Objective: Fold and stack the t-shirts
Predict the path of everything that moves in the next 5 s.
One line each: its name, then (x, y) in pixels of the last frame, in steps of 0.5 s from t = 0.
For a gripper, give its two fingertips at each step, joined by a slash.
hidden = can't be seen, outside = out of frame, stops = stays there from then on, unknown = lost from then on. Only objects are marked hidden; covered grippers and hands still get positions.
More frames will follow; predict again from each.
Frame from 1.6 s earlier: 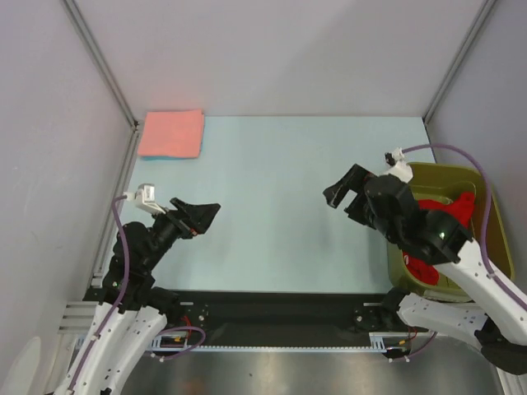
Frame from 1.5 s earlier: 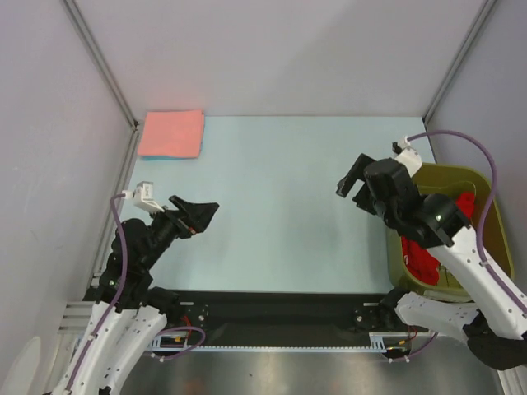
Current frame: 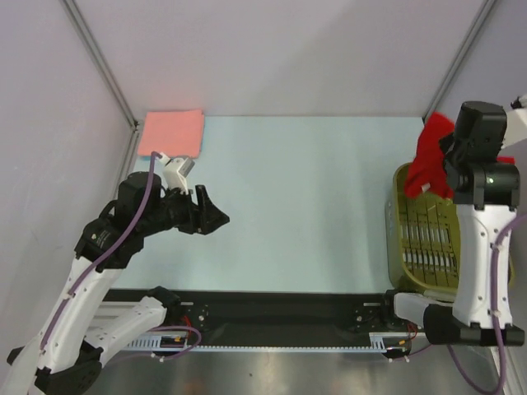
red t-shirt: (449, 161) (358, 207) (285, 244) (287, 243) (291, 237) (315, 203) (323, 176) (274, 181) (341, 181) (280, 220) (270, 225)
robot's left gripper: (212, 214)/(228, 217) (206, 217)/(229, 219) (234, 277)/(248, 279) (248, 279)/(263, 279) (253, 278)/(253, 278) (306, 134)/(306, 134) (280, 94)/(280, 94) (233, 101)/(233, 101) (296, 84)/(296, 84) (176, 115)/(196, 111) (220, 195)/(234, 195)
robot's right gripper: (459, 141)/(459, 141) (300, 170)/(327, 179) (312, 274)/(324, 275) (303, 279)/(317, 283) (307, 282)/(307, 282) (362, 161)/(362, 161) (340, 163)/(340, 163) (325, 168)/(325, 168) (394, 144)/(394, 144) (215, 226)/(223, 224) (283, 230)/(296, 231)

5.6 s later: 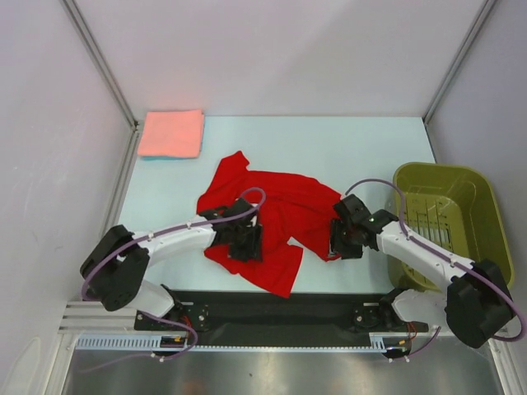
red t-shirt: (270, 225) (264, 217) (260, 211) (259, 211) (259, 211) (259, 211) (259, 211) (263, 207) (261, 190) (251, 156) (234, 160)
robot's left gripper: (248, 260)/(262, 260) (212, 234)/(227, 227) (199, 214)/(219, 209) (203, 268)/(219, 262) (202, 271)/(218, 263) (209, 274)/(218, 269) (212, 276)/(221, 272) (223, 271)/(223, 271) (189, 165)/(189, 165) (156, 81)/(156, 81) (61, 52)/(61, 52)
robot's right gripper: (329, 255)/(341, 256) (339, 236)/(353, 239) (345, 238)/(357, 240) (346, 245)/(356, 247) (348, 244)/(348, 244) (344, 243)/(344, 243) (345, 242)/(345, 242) (344, 241)/(344, 241) (366, 189)/(366, 189) (391, 118)/(391, 118) (447, 99)/(447, 99)

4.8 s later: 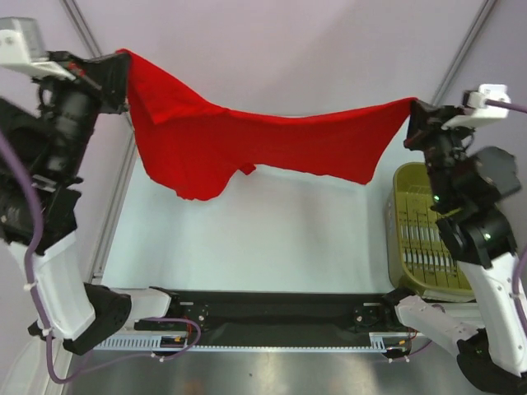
red t-shirt: (245, 134) (221, 190) (260, 241) (281, 221) (282, 215) (281, 210) (265, 149) (230, 187) (255, 217) (278, 236) (278, 224)
robot's left gripper: (123, 51)/(123, 51) outside (195, 81)/(195, 81) (215, 124)/(215, 124) (219, 107)/(219, 107) (216, 113)/(216, 113) (160, 29)/(160, 29) outside (110, 39)/(110, 39) (212, 134)/(212, 134) (212, 112)/(212, 112)
robot's right gripper: (416, 99)/(416, 99) (467, 114)/(467, 114) (353, 136)/(353, 136) (350, 138)/(350, 138) (350, 129)/(350, 129) (354, 130)/(354, 130) (387, 71)/(387, 71) (458, 100)/(458, 100) (397, 83)/(397, 83) (344, 131)/(344, 131) (344, 124)/(344, 124)

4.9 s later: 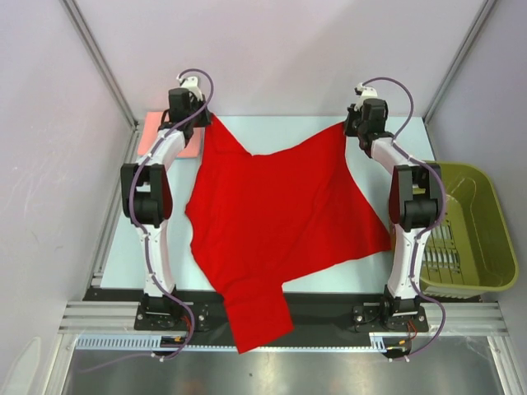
red t-shirt: (278, 224) (278, 224) (277, 227) (277, 233) (279, 237) stops
robot's left gripper: (211, 115)/(211, 115) (213, 128)/(213, 128) (209, 146)/(209, 146) (209, 182)/(209, 182) (210, 204)/(210, 204) (215, 218)/(215, 218) (206, 229)/(225, 221) (192, 195)/(210, 189) (187, 196)/(203, 190) (189, 200)/(204, 194) (195, 198)/(197, 197)
robot's right gripper: (344, 125)/(344, 125) (344, 129)/(344, 129) (346, 142)/(346, 142) (351, 158)/(351, 158) (358, 163)/(358, 163) (359, 165)/(359, 165) (358, 174)/(370, 176) (348, 142)/(367, 145) (343, 155)/(355, 158) (342, 160)/(353, 163) (344, 163)/(349, 165)

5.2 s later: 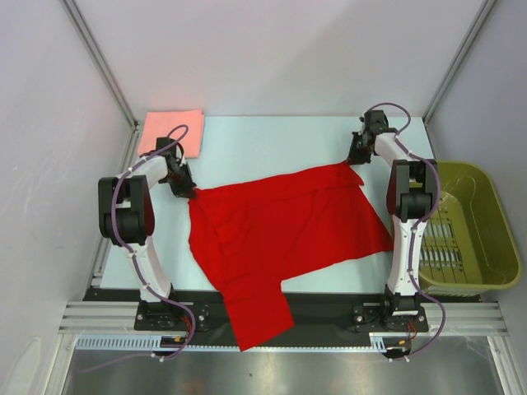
red t-shirt: (280, 238) (276, 227) (273, 221) stops
robot's left gripper: (196, 197)/(196, 197) (191, 178)/(191, 178) (181, 179)/(185, 177) (180, 186)/(195, 179) (202, 206)/(213, 201) (203, 227)/(222, 222) (211, 234)/(222, 231) (218, 233)/(219, 233) (206, 199)/(206, 199) (206, 194)/(206, 194) (201, 191)/(201, 191)
robot's right gripper: (348, 163)/(348, 164) (354, 159)/(354, 159) (354, 147)/(364, 150) (346, 165)/(358, 167) (344, 201)/(356, 202) (330, 197)/(351, 197) (286, 201)/(306, 199) (273, 206)/(290, 205) (250, 208)/(251, 208) (227, 205)/(229, 207) (226, 213)/(229, 214)

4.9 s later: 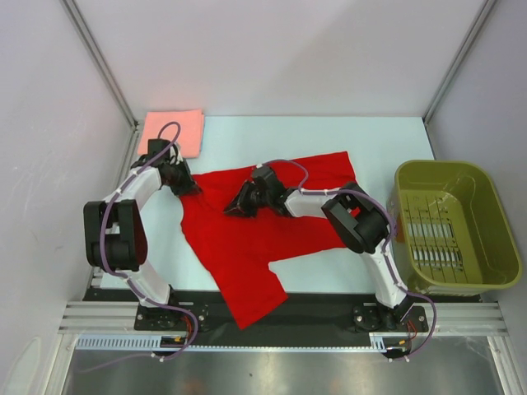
robot's left gripper: (201, 191)/(201, 191) (201, 191)/(201, 191) (202, 191)/(202, 191) (202, 195)/(202, 195) (204, 219)/(204, 219) (214, 229)/(214, 229) (206, 238)/(220, 230) (172, 185)/(192, 174) (178, 177)/(196, 170) (184, 179)/(196, 175) (187, 180)/(193, 177)
robot's right gripper: (225, 211)/(227, 213) (227, 215)/(231, 218) (226, 214)/(228, 216) (234, 213)/(234, 213) (244, 220)/(244, 220) (254, 220)/(254, 220) (260, 226)/(263, 227) (306, 163)/(324, 169) (341, 135)/(356, 139) (339, 149)/(351, 152) (339, 151)/(349, 154)

